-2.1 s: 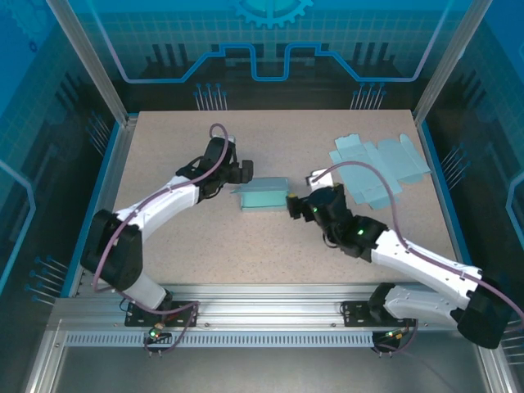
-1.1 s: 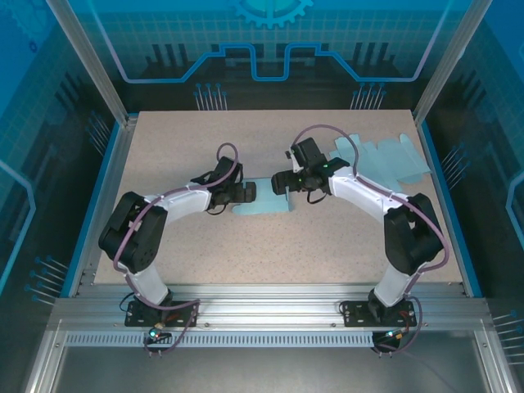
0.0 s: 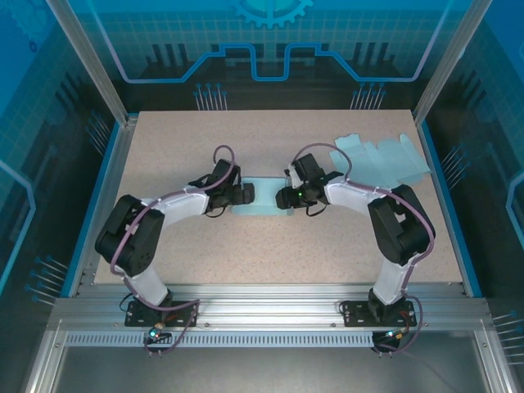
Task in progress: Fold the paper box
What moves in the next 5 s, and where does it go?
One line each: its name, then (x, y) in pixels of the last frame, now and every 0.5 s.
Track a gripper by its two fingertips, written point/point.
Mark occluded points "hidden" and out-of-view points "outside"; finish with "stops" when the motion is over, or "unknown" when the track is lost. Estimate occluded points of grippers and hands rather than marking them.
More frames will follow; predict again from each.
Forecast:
light blue paper box: (264, 196) (264, 197) (267, 193) (268, 191) (268, 190) (261, 207) (257, 218) (255, 217) (254, 217) (255, 215) (257, 211)
robot's left gripper: (222, 194)/(248, 193) (209, 182)/(237, 180) (174, 193)/(202, 184) (171, 195)/(198, 185) (170, 196)/(197, 186) (172, 192)/(201, 184) (185, 189)/(211, 184) (209, 179)/(228, 187) (217, 188)/(224, 195) (222, 191)/(228, 199) (228, 199)/(228, 199)
robot's right gripper: (280, 203)/(293, 201) (268, 213)/(285, 198) (267, 222)/(275, 203) (267, 206)/(268, 204) (265, 202)/(265, 202) (271, 197)/(271, 197) (260, 208)/(260, 208) (258, 210)/(261, 205) (263, 195)/(271, 184) (290, 205)/(301, 198) (291, 209)/(302, 204)

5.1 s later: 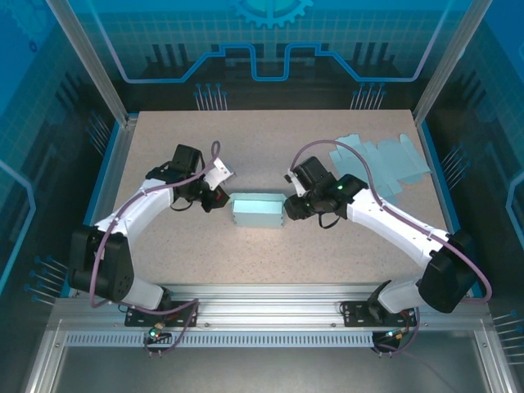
robot's left gripper: (229, 199)/(229, 200) (232, 199)/(232, 199) (233, 200)/(233, 200) (233, 199)/(233, 200) (232, 199)/(233, 199) (231, 195)/(232, 196) (233, 198)/(234, 198) (235, 192)/(236, 192) (235, 192)/(236, 192) (236, 190)/(238, 190) (233, 197)/(233, 197)
robot's right gripper: (291, 209)/(301, 204) (293, 199)/(303, 195) (288, 186)/(297, 182) (287, 192)/(295, 189) (288, 194)/(290, 193) (283, 194)/(283, 194) stops

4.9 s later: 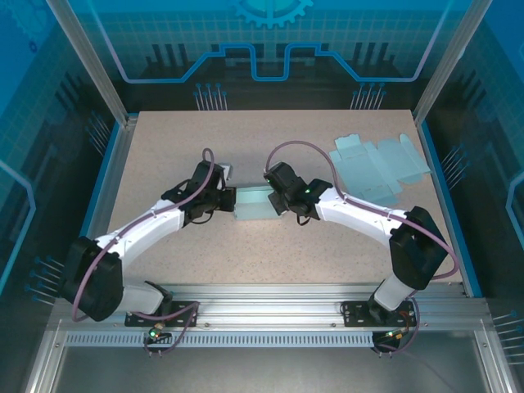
robot's left gripper: (233, 197)/(233, 197) (234, 197)/(235, 197) (226, 197)/(240, 198) (217, 190)/(236, 189) (231, 195)/(241, 193) (233, 194)/(239, 192) (234, 195)/(240, 193) (235, 195)/(241, 193) (235, 194)/(241, 192) (232, 197)/(237, 195) (226, 200)/(242, 198)
robot's right gripper: (282, 194)/(283, 194) (284, 197)/(284, 197) (284, 198)/(284, 197) (283, 198)/(283, 198) (282, 199)/(283, 199) (282, 200)/(287, 198) (278, 199)/(288, 195) (281, 191)/(293, 189) (281, 198)/(287, 198) stops

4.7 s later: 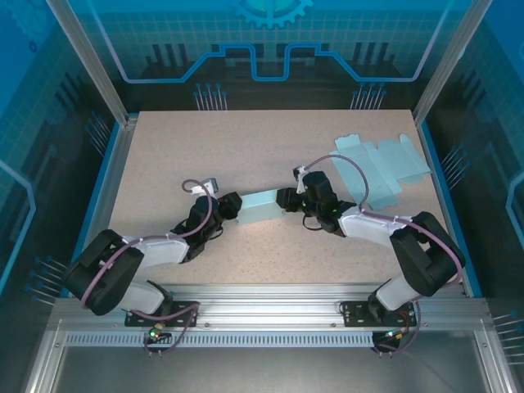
light blue paper box: (260, 205) (261, 207) (261, 207) (261, 209) (253, 200) (236, 175) (227, 164) (223, 161) stops
light blue cardboard box blank: (377, 169) (377, 169) (377, 169) (377, 169) (377, 169) (377, 169) (377, 169) (377, 169) (377, 169) (366, 165) (356, 161)
robot's left gripper: (230, 199)/(237, 196) (227, 188)/(245, 192) (243, 201)/(258, 220) (248, 200)/(258, 216) (249, 201)/(255, 211) (228, 171)/(234, 181) (215, 162)/(220, 172) (215, 152)/(226, 173) (219, 151)/(236, 174) (202, 164)/(232, 174) (201, 175)/(231, 179)
robot's right gripper: (278, 195)/(284, 195) (280, 197)/(285, 197) (279, 197)/(285, 197) (279, 197)/(285, 197) (284, 202)/(293, 201) (307, 194)/(337, 192) (330, 188)/(362, 191) (357, 180)/(385, 192) (375, 190)/(397, 207) (375, 195)/(388, 210) (379, 197)/(386, 207)

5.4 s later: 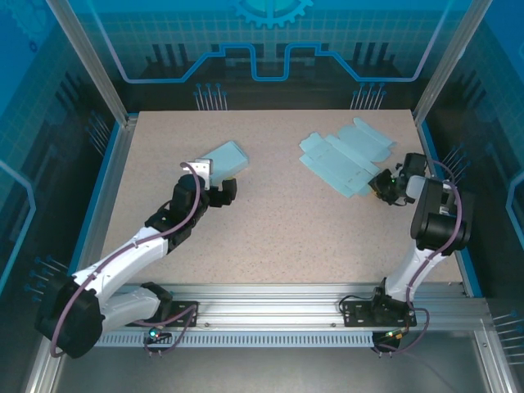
light blue cardboard box blank: (348, 158) (333, 164) (327, 168) (319, 178) (312, 183) (309, 184) (305, 180) (291, 168) (271, 166) (262, 173) (257, 182)
robot's left gripper: (200, 177)/(230, 179) (205, 183)/(233, 182) (233, 210)/(254, 202) (271, 216)/(288, 206) (285, 216)/(297, 204) (286, 211)/(289, 208) (278, 195)/(278, 195) (256, 175)/(257, 175) (236, 171)/(236, 171) (229, 168)/(229, 169) (229, 172)/(229, 173)
robot's right gripper: (369, 186)/(371, 188) (349, 196)/(350, 196) (345, 192)/(345, 193) (336, 209)/(336, 209) (329, 213)/(329, 214) (329, 214)/(329, 214) (321, 202)/(342, 213) (321, 186)/(351, 190) (331, 170)/(359, 171) (312, 175)/(330, 159) (294, 166)/(299, 158)

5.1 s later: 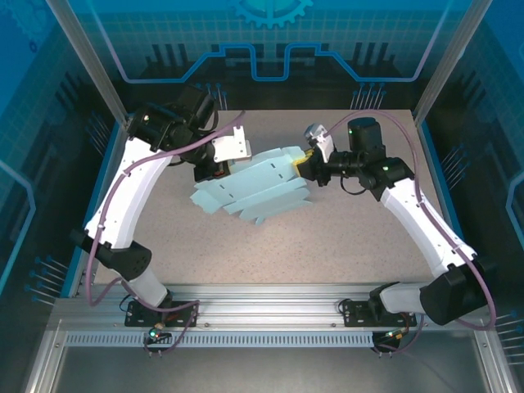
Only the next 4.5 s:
light blue cardboard box blank: (255, 183) (264, 195) (281, 196) (279, 195) (278, 193) (276, 192) (274, 194) (272, 196) (270, 198) (267, 198)
robot's left gripper: (229, 172)/(229, 172) (240, 163)/(240, 163) (266, 162)/(266, 162) (273, 159)/(273, 159) (273, 160)/(273, 160) (268, 169)/(268, 169) (266, 172)/(266, 172) (264, 180)/(264, 180) (262, 179)/(262, 179) (257, 173)/(257, 173)
robot's right gripper: (294, 165)/(295, 162) (297, 167)/(298, 167) (302, 171)/(315, 168) (325, 167)/(341, 169) (302, 162)/(316, 165) (293, 165)/(307, 168) (287, 167)/(295, 170) (291, 177)/(297, 180) (312, 188)/(321, 191) (304, 202)/(311, 203)

